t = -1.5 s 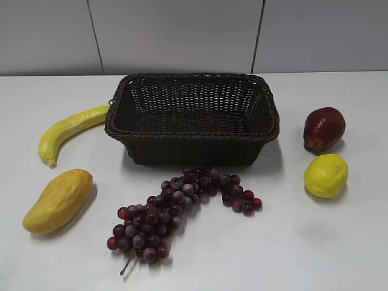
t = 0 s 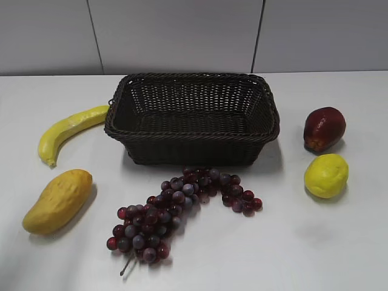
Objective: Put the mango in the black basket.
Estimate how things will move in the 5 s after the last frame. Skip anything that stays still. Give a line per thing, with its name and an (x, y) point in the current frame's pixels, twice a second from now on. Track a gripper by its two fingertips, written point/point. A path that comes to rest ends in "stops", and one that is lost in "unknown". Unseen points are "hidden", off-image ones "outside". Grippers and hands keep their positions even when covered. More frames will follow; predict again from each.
orange-yellow mango: (58, 201) (58, 201) (58, 201) (54, 194) (64, 125) (101, 59) (132, 85) (164, 111) (182, 126) stops
robot's left gripper: outside/(21, 124) (63, 175)/(99, 192) (73, 188)/(106, 205) (80, 203)/(106, 217) (82, 123)/(111, 136) (162, 51)/(189, 61) (207, 119)/(230, 130) (206, 90)/(235, 105) (73, 17)/(111, 29) outside outside

